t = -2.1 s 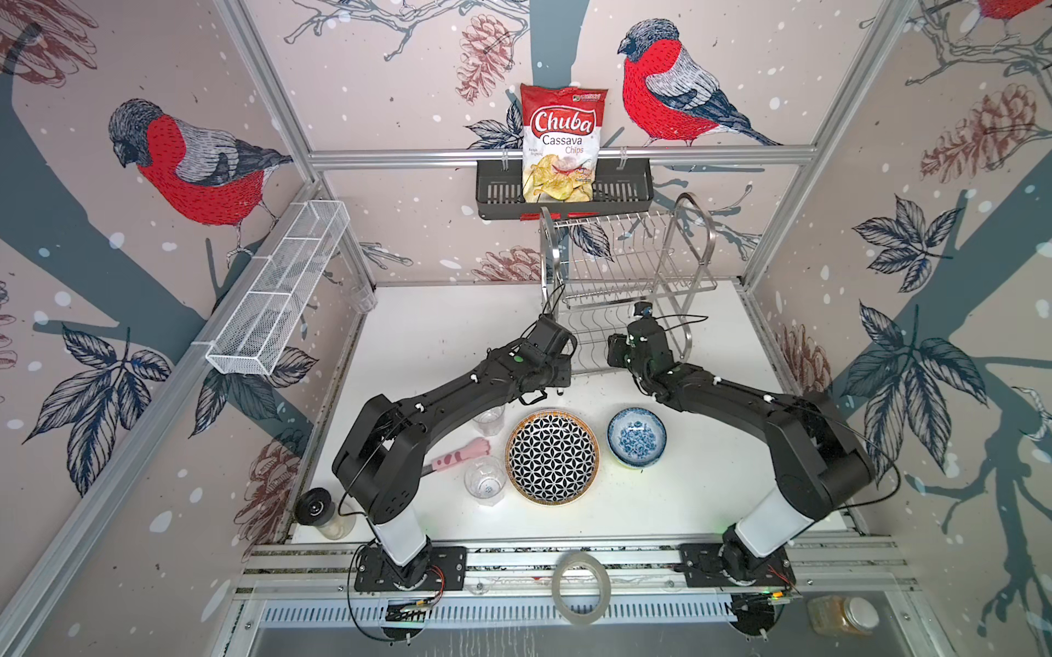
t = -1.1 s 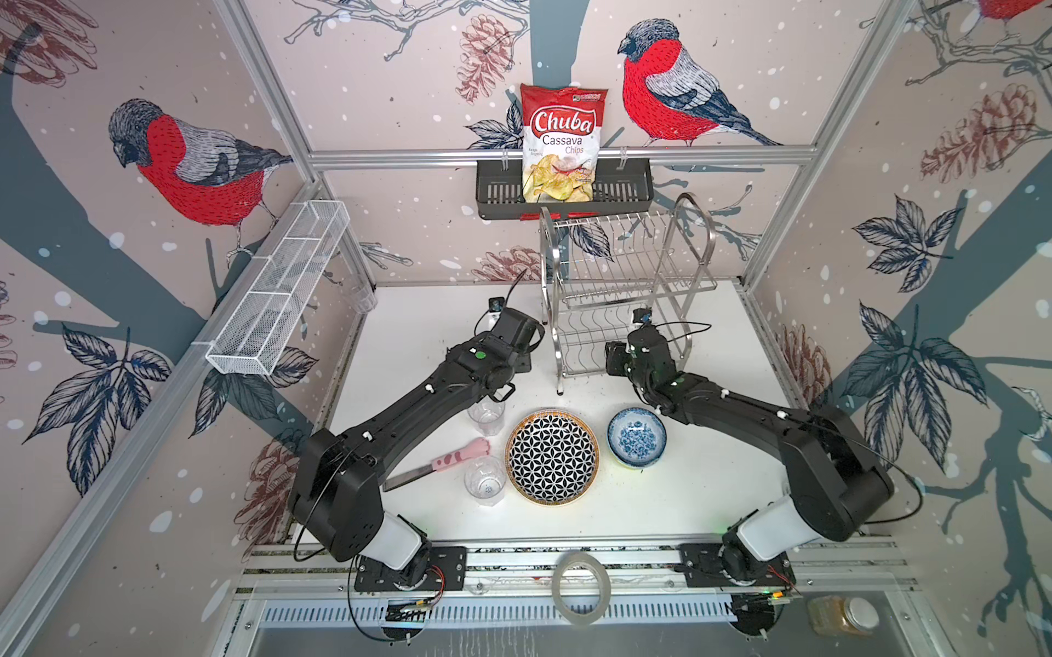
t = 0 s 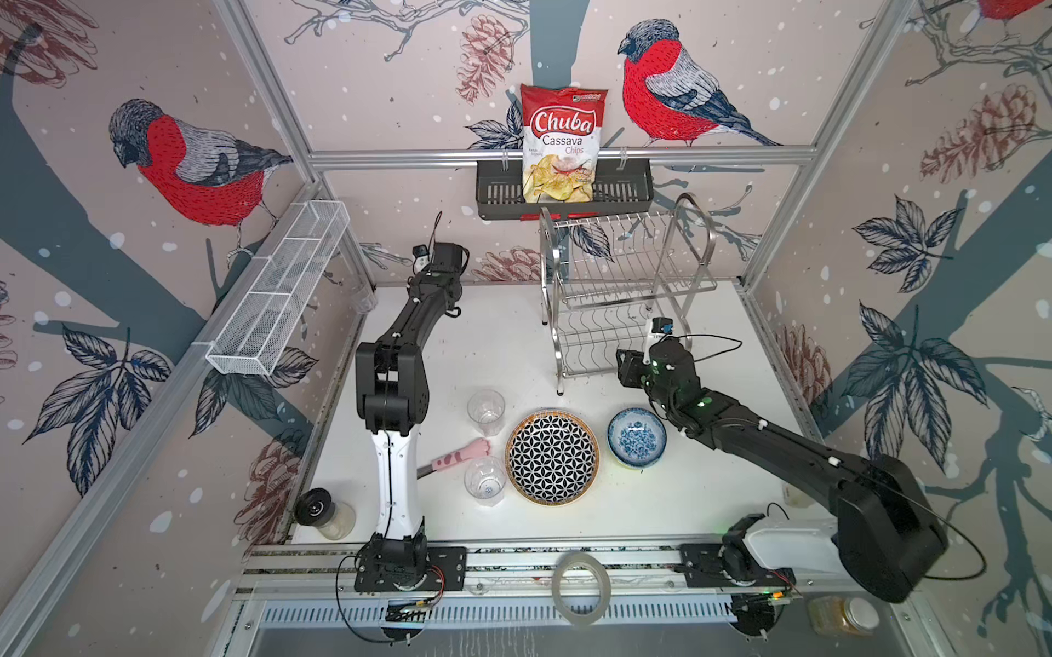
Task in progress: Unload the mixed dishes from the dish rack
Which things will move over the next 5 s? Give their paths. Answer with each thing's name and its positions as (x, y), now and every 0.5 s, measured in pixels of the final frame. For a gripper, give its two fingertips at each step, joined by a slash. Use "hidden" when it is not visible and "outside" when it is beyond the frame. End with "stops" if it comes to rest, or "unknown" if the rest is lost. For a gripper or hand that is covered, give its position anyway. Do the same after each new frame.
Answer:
robot's left gripper: (415, 299)/(438, 292) (390, 294)/(411, 289) (363, 285)/(392, 278) (349, 282)/(377, 273) (350, 287)/(377, 277) (356, 283)/(379, 275) (362, 281)/(378, 276) (363, 275)/(374, 271) (347, 277)/(374, 267) (357, 281)/(378, 274) (368, 280)/(384, 275)
robot's right gripper: (618, 352)/(636, 354) (610, 355)/(628, 358) (581, 367)/(598, 368) (563, 371)/(580, 371) (563, 369)/(579, 370) (562, 368)/(577, 368) stops

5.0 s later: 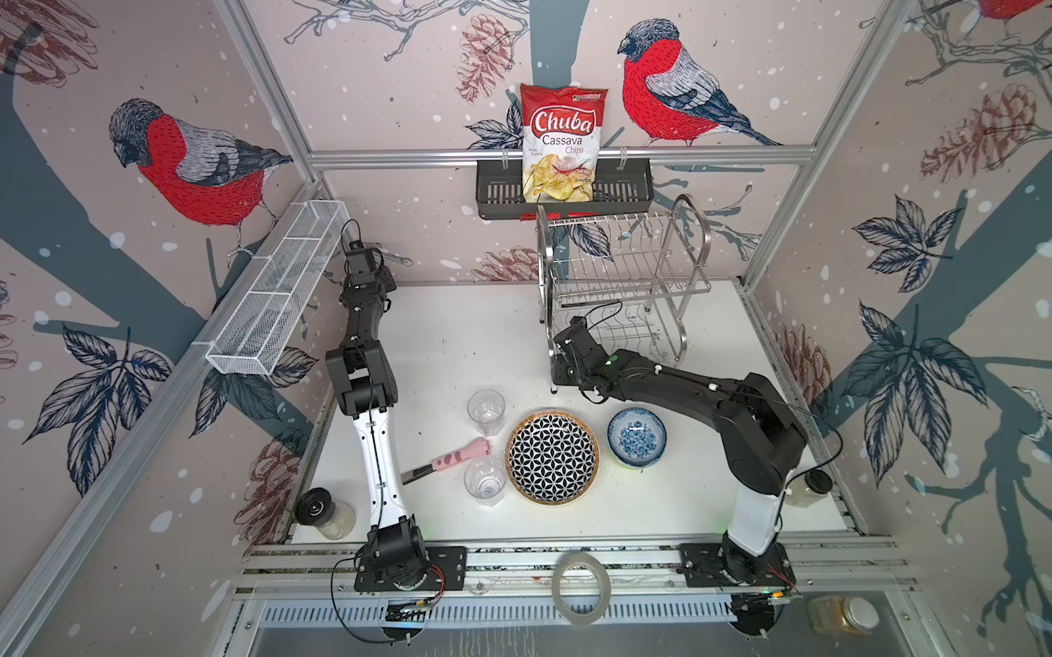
clear drinking glass: hidden hidden hidden hidden hidden hidden hidden (381, 292) (416, 286) (442, 313) (453, 371)
robot's left gripper: (368, 280)/(384, 275) (378, 287)/(388, 283) (384, 283)/(385, 283) (372, 266)/(380, 264) (357, 273)/(384, 266) (359, 278)/(382, 272) (374, 281)/(388, 278) (384, 279)/(386, 278) (417, 273)/(419, 273) (454, 285)/(456, 285) (464, 362)/(466, 362)
robot's right gripper: (556, 368)/(569, 368) (559, 371)/(573, 372) (560, 371)/(573, 372) (559, 370)/(572, 371) (557, 366)/(570, 367) (555, 366)/(568, 367) (556, 366)/(568, 367) (557, 368)/(570, 369) (562, 375)/(575, 376) (572, 379)/(585, 381) (571, 391)/(585, 392)

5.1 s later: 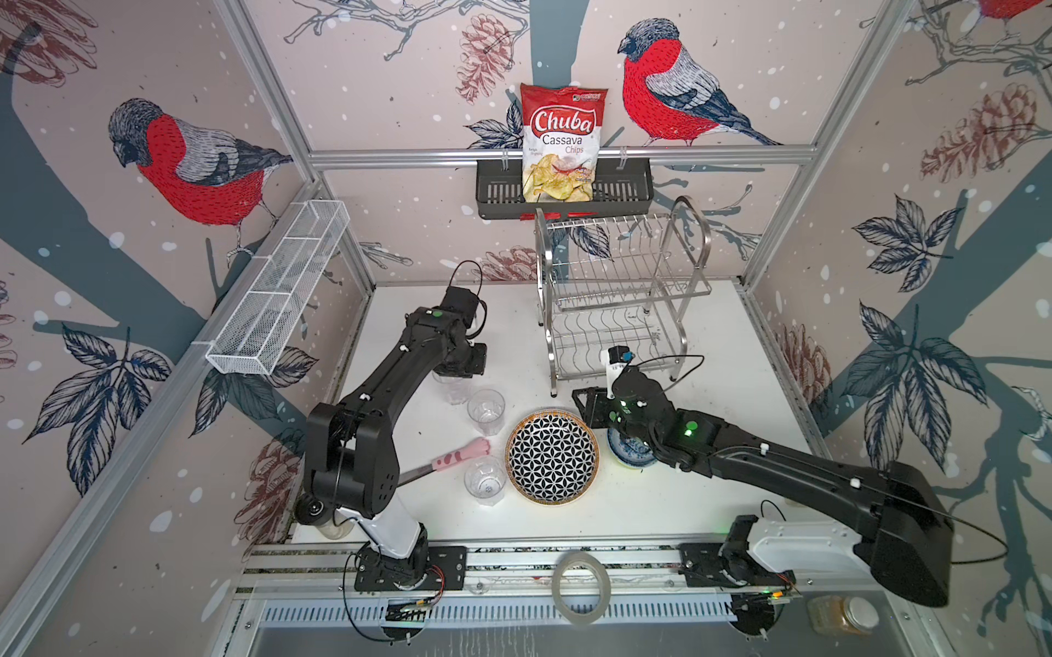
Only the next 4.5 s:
clear drinking glass: (454, 386) (454, 399) (451, 410) stops
robot's left gripper: (469, 371)/(471, 371) (463, 394)/(465, 394) (466, 398)/(468, 398) (451, 392)/(475, 389) (405, 360)/(451, 348) (379, 365)/(423, 352) (389, 386)/(431, 376) (392, 373)/(433, 365) (370, 368)/(413, 354) (385, 385)/(427, 374)
robot's right gripper: (573, 393)/(587, 393) (579, 398)/(594, 398) (583, 396)/(600, 396) (587, 393)/(612, 394) (650, 361)/(693, 371) (699, 378)/(745, 389) (715, 388)/(758, 406) (714, 367)/(755, 383) (708, 360)/(748, 373) (704, 362)/(744, 373)

